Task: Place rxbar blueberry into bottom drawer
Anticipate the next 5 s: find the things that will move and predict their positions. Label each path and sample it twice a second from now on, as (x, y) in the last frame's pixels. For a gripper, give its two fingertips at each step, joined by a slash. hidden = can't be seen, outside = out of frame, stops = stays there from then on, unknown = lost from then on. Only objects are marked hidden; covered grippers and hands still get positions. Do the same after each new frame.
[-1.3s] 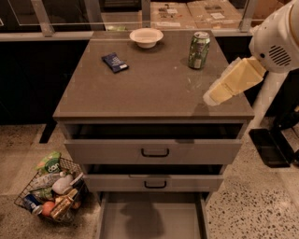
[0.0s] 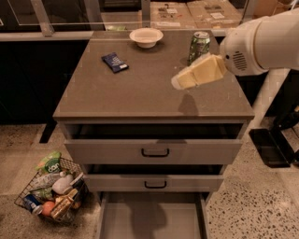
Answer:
robot gripper with yellow fingers: (178, 86)/(174, 81) (152, 64)/(149, 59) (130, 49)/(128, 44) (126, 49)/(125, 45) (116, 52)/(115, 48) (107, 56)/(106, 53) (102, 63)/(102, 60) (98, 70)/(98, 67) (94, 77)/(94, 74) (99, 73)/(103, 68) (104, 69)/(112, 62)

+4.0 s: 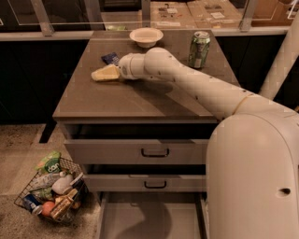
robot gripper with yellow fingers: (94, 77)/(94, 74) (99, 73)/(103, 68) (104, 69)/(112, 62) (107, 66)/(119, 58) (107, 66)/(119, 58) (107, 65)/(119, 58) (107, 65)/(118, 58) (107, 65)/(118, 58) (107, 65)/(118, 58) (107, 64)/(118, 58) (107, 62)/(117, 55)

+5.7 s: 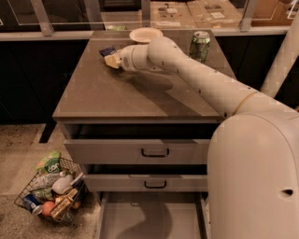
blue snack bar: (113, 56) (119, 40) (128, 26) (144, 24) (160, 31) (177, 45) (191, 58) (208, 69) (233, 81) (258, 93) (278, 117)
robot gripper with yellow fingers: (107, 60)/(117, 52) (114, 44)/(124, 36) (125, 30)/(135, 21) (141, 29)/(150, 19) (158, 36)/(167, 25) (174, 52)/(184, 38) (189, 66)/(199, 52) (207, 77)/(217, 62) (232, 90)/(242, 73) (258, 102)/(267, 84) (279, 128)/(285, 109)

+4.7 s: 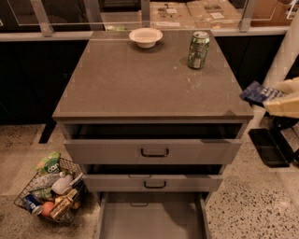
blue snack bar: (266, 97) (279, 128) (279, 145) (271, 159) (249, 179) (231, 205) (217, 223) (201, 219) (181, 220) (170, 223) (164, 224)
robot gripper with yellow fingers: (266, 106)/(276, 88) (281, 139)/(286, 119) (284, 156)/(287, 136) (275, 169)/(277, 150) (251, 190)/(252, 170) (234, 217)/(234, 196) (219, 235)/(220, 213) (202, 231)/(203, 211) (181, 231)/(183, 212) (169, 232)/(171, 215) (162, 233)/(165, 216)

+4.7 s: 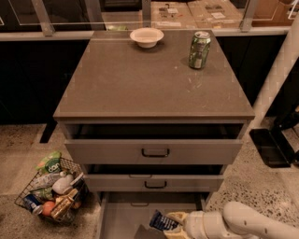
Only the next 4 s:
blue snack bar: (166, 224) (163, 224) (159, 224) (157, 224) (162, 223) (160, 225) (160, 228) (160, 230) (159, 230)
robot gripper with yellow fingers: (165, 232)/(168, 216) (161, 233)/(164, 217) (158, 233)/(161, 217) (155, 233)/(159, 218) (160, 231)/(164, 217) (159, 233)/(162, 218) (159, 236)/(161, 221) (159, 237)/(162, 224) (159, 237)/(161, 224)

